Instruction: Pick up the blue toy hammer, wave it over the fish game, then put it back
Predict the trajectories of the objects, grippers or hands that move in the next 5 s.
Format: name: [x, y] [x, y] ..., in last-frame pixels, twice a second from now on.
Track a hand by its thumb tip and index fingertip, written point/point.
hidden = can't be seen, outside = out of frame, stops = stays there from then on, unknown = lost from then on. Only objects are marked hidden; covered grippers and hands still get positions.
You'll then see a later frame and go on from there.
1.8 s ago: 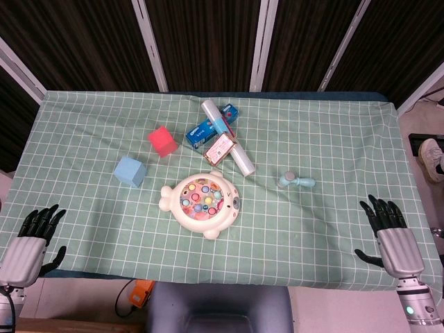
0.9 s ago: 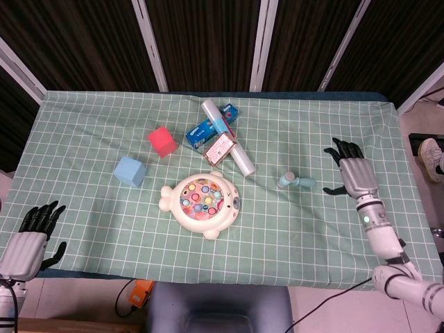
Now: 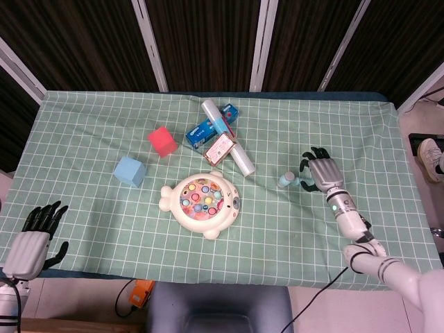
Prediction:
light blue toy hammer: [295, 180] [295, 180] [295, 180] [295, 180] [295, 180] [295, 179] [296, 178] [289, 175] [262, 178] [222, 192] [207, 200]
right robot hand: [301, 182]/[301, 171] [296, 183]/[296, 174] [293, 184]/[293, 173] [292, 184]/[293, 173] [292, 183]/[294, 173] [292, 183]/[295, 174] [292, 182]/[294, 174] [286, 180]/[288, 171] [261, 182]/[260, 172] [223, 195]/[218, 183] [209, 203]/[202, 191]

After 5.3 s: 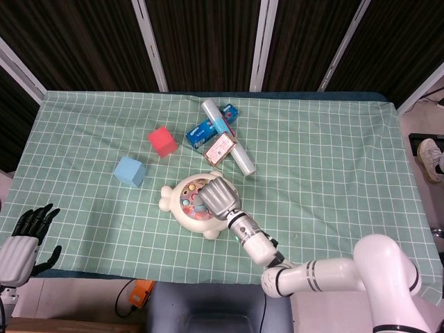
light blue toy hammer: [205, 202] [208, 196] [214, 194] [219, 188] [226, 185] [253, 170] [285, 173] [294, 182] [294, 186] stops
left robot hand: [60, 246]/[59, 210] [59, 247]/[59, 210] [60, 247]/[60, 210] [60, 247]/[60, 210] [60, 246]/[60, 210] [62, 247]/[63, 210] [66, 245]/[68, 209] stops
right robot hand: [207, 205]/[201, 193] [211, 199]/[204, 187] [216, 196]/[210, 186] [221, 191]/[215, 180] [228, 189]/[222, 176] [253, 175]/[251, 161] [283, 178]/[283, 166] [292, 187]/[292, 175] [291, 191]/[291, 181] [291, 193]/[292, 183] [292, 194]/[296, 186]

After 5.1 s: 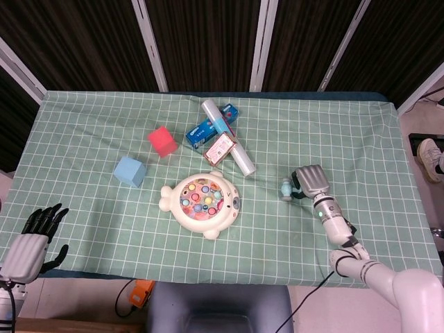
light blue toy hammer: [296, 188] [296, 187] [298, 185] [297, 182] [296, 176] [296, 171] [292, 166] stops
right robot hand: [292, 194]/[296, 186] [293, 192]/[298, 184] [296, 189]/[300, 178] [295, 185]/[299, 174] [295, 178]/[299, 166] [296, 173]/[300, 160] [293, 167]/[296, 155] [292, 165]/[297, 152] [297, 161]/[301, 145] [315, 188]/[320, 159] [341, 237]/[348, 189]

